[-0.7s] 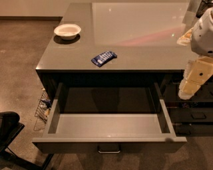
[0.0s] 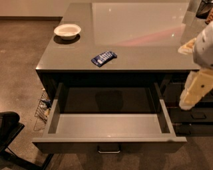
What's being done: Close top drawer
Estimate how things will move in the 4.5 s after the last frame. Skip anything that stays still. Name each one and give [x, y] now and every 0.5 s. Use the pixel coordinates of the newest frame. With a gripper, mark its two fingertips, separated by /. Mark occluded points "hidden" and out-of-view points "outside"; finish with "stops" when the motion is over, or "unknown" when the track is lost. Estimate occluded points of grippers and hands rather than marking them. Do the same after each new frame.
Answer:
gray top drawer: [109, 118] [109, 118] [109, 118] [109, 118] [109, 118] [109, 118] [109, 112] [109, 105] [109, 99] [109, 96]
robot gripper: [179, 51]/[184, 108] [181, 91]/[180, 124] [177, 130]/[176, 144] [173, 155]/[172, 159] [170, 155]/[169, 159] [156, 150]/[155, 153] [152, 145]/[151, 148] [147, 137]/[146, 140] [138, 124]/[138, 127] [133, 117]/[133, 120]

